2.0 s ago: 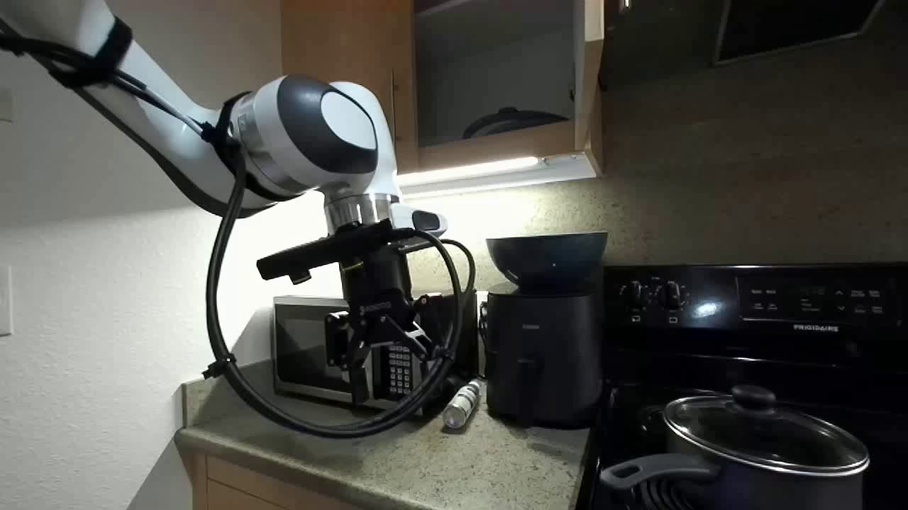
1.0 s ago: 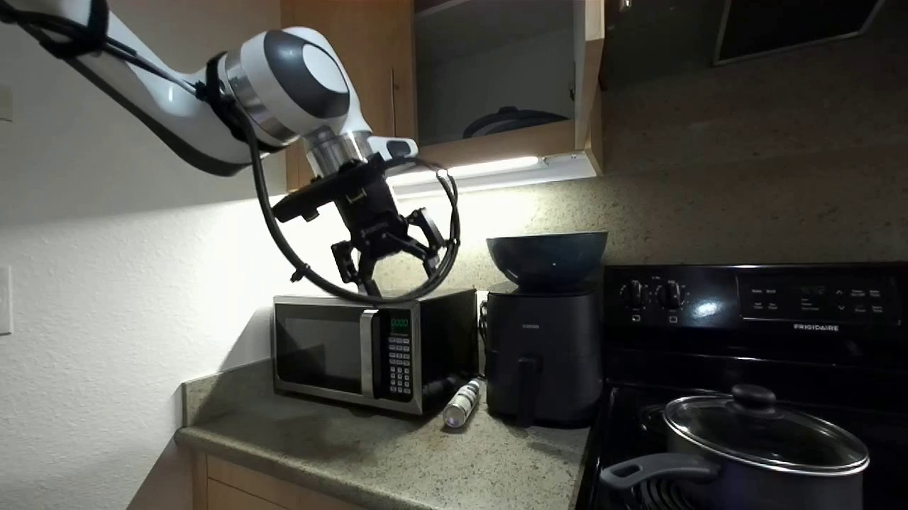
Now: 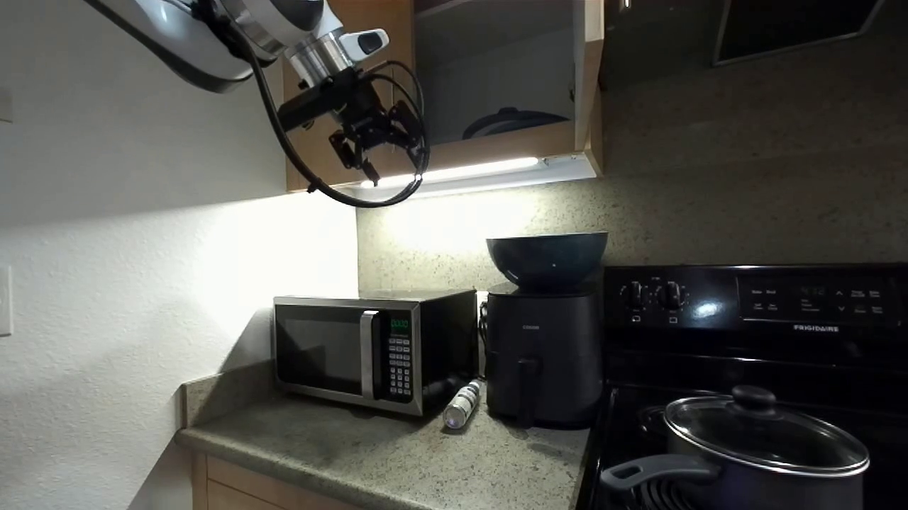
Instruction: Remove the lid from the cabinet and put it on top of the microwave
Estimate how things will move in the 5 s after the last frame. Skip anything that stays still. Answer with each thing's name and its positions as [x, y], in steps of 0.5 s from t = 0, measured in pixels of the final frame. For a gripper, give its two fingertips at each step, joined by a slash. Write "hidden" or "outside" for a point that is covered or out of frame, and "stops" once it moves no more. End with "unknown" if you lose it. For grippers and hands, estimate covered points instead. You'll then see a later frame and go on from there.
gripper: [421, 168]/[381, 183] [440, 131]/[406, 141] [440, 118]/[409, 122] [455, 95]/[430, 93] [459, 123]/[436, 116] [497, 118]/[474, 110] [487, 107]/[464, 98] [487, 107]/[465, 99] [487, 107]/[465, 98] [491, 111]/[472, 101] [502, 115]/[488, 103]

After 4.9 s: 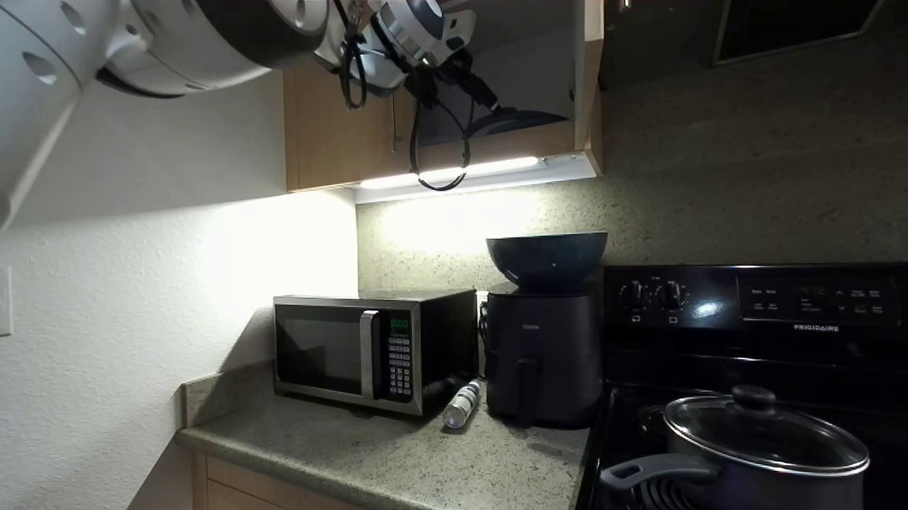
glass lid with dark rim: [516, 126] [516, 126] [515, 126] [512, 124] [507, 119] [505, 117] [514, 94] [515, 76] [508, 68] [501, 60] [494, 46]
gripper: [500, 114]/[484, 102] [500, 126]/[490, 114] [499, 131]/[495, 124] [498, 122]/[496, 120] [490, 114]/[489, 112] [488, 104]/[487, 102] [494, 88]/[493, 86] [506, 27]/[505, 25] [500, 40]/[499, 38] [494, 5]/[494, 4] [492, 5]/[492, 4]

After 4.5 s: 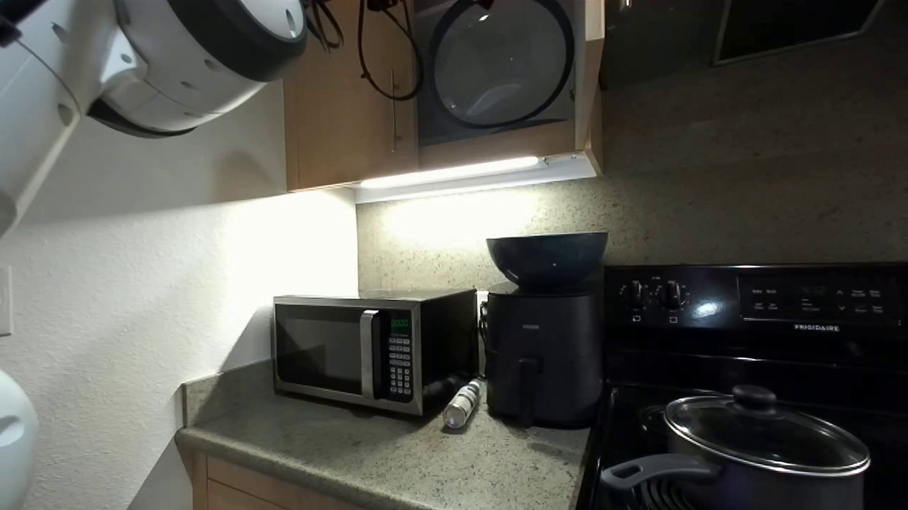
glass lid with dark rim: [501, 60] [493, 45] [485, 31] [478, 20] [473, 61] [468, 102] [464, 137] [464, 159] [449, 189] [400, 211] [379, 208]
gripper: [494, 4]/[494, 3] [491, 4]/[492, 4] outside outside outside [445, 53]/[447, 53] [456, 83]/[458, 83] [454, 101]/[457, 101] [452, 141]/[454, 141] [406, 169]/[407, 168] [392, 168]/[392, 168]

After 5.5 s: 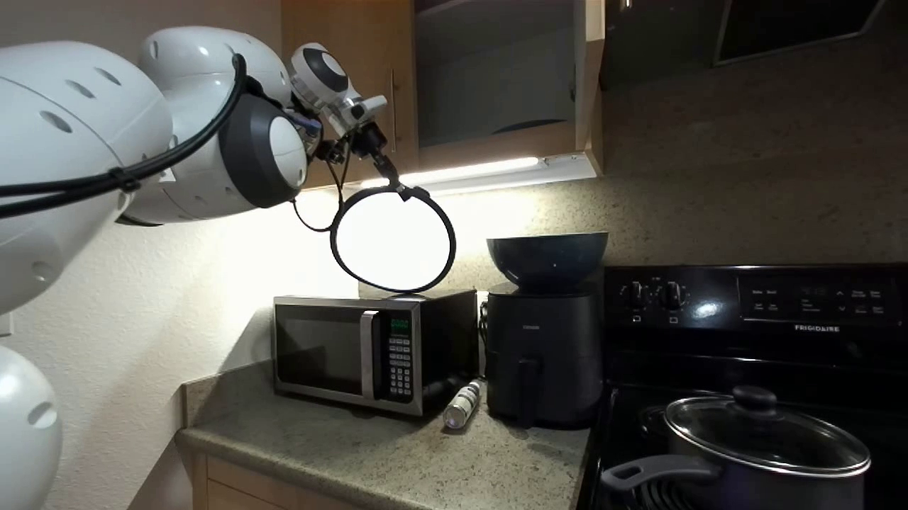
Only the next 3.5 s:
glass lid with dark rim: [393, 239] [408, 242] [408, 252] [399, 272] [400, 275] [402, 283] stops
gripper: [410, 199]/[410, 199] [429, 209]/[429, 209] [431, 227]/[432, 227] [413, 268]/[413, 268] [414, 262]/[414, 262] [424, 245]/[426, 248] stops

